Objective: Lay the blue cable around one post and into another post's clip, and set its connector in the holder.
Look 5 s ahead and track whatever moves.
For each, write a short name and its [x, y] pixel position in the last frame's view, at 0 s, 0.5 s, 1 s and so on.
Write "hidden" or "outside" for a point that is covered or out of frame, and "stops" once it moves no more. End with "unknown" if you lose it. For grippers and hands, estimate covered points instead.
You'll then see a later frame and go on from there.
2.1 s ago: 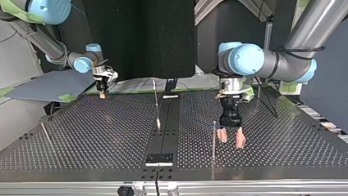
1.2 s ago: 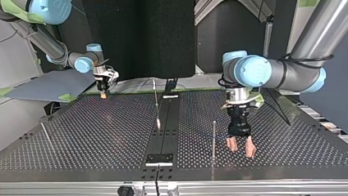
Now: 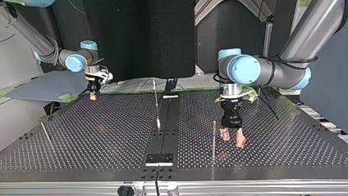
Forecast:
blue cable: [184, 117] [181, 114] [178, 111] [175, 109] [174, 108] [172, 107] [171, 106] stops
cable connector: [95, 97] [84, 108] [74, 109] [65, 110] [60, 107] [53, 111] [50, 110] [41, 112] [39, 112] [41, 113] [46, 115]
robot's right gripper: [95, 95] [85, 106] [76, 106] [66, 107] [60, 103] [53, 108] [50, 108] [42, 109] [39, 110] [41, 112] [47, 113]

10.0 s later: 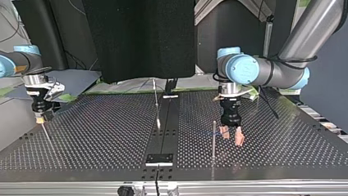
robot's left gripper: [231, 133] [227, 135] [226, 131] [229, 128] [230, 119] [236, 113] [230, 117] [250, 128] [251, 131] [238, 117] [237, 105]

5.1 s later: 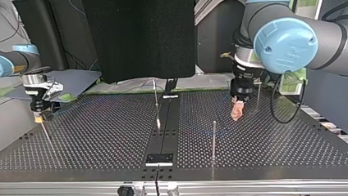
robot's left gripper: [237, 102] [238, 97] [239, 97] [239, 96] [220, 86] [199, 69] [190, 54] [192, 43] [197, 33] [194, 42] [191, 52]

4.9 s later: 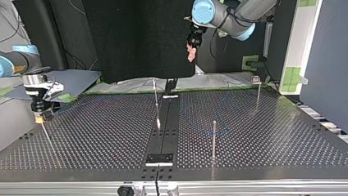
robot's left gripper: [191, 51] [192, 57] [191, 62] [192, 63] [192, 66] [192, 69] [193, 70] stops
robot's right gripper: [44, 116] [44, 116] [44, 116] [45, 116] [45, 117] [45, 117] [47, 117] [48, 117] [49, 116] [49, 117] [52, 117]

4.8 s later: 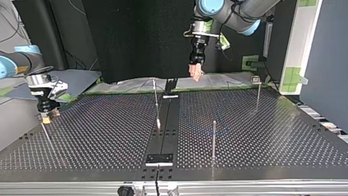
robot's left gripper: [195, 71] [196, 71] [197, 72] [197, 72] [198, 72] [198, 72] [199, 73] [199, 72] [200, 66] stops
robot's right gripper: [51, 117] [53, 117] [55, 117] [61, 114] [62, 113] [61, 110] [62, 107] [70, 106] [90, 96] [111, 88] [126, 82]

